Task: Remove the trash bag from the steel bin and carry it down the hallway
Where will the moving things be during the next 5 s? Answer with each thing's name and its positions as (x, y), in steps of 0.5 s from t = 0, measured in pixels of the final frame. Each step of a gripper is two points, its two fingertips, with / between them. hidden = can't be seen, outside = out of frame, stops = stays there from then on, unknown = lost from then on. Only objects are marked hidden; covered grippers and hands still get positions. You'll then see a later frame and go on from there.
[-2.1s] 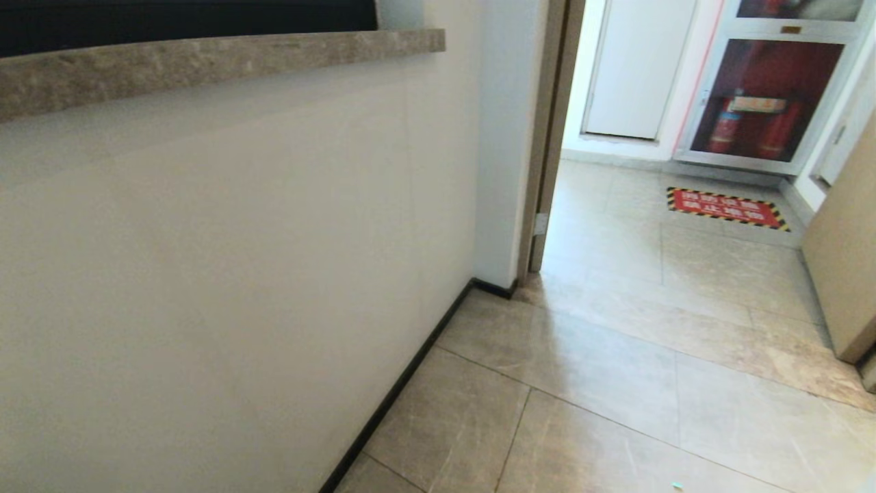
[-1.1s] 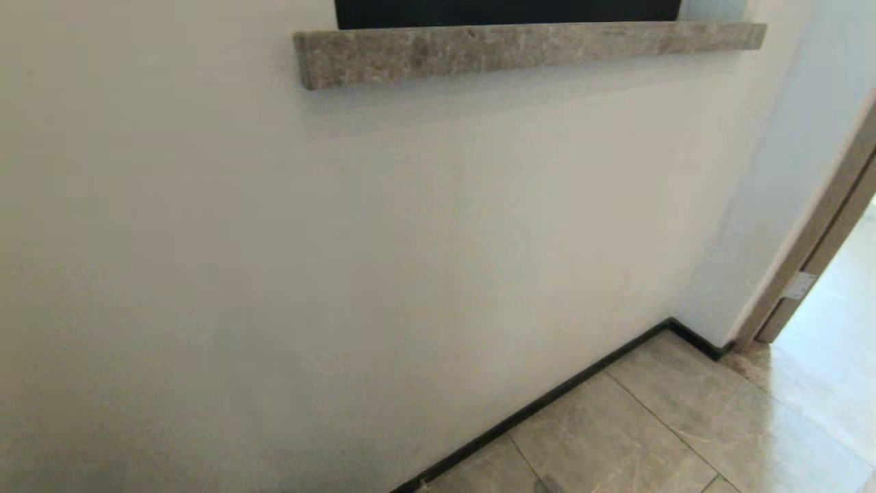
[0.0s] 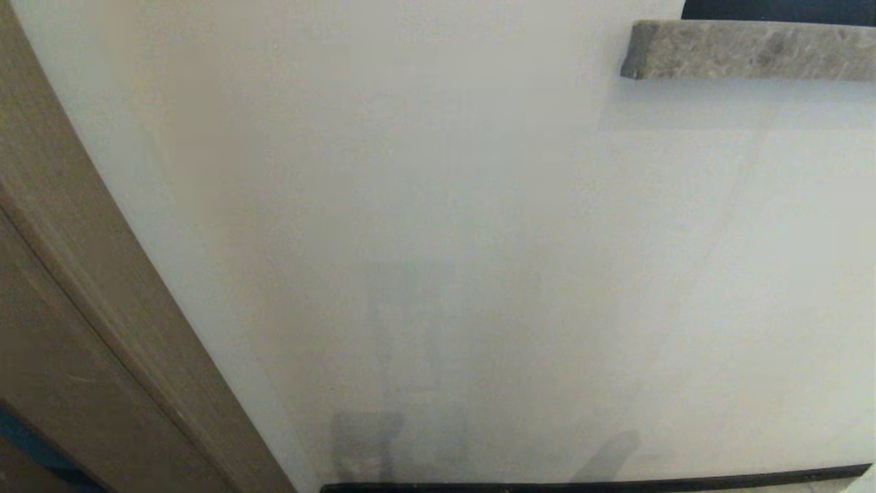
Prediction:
robot's right gripper: outside outside outside outside outside outside outside outside outside outside (838, 447)/(839, 446)

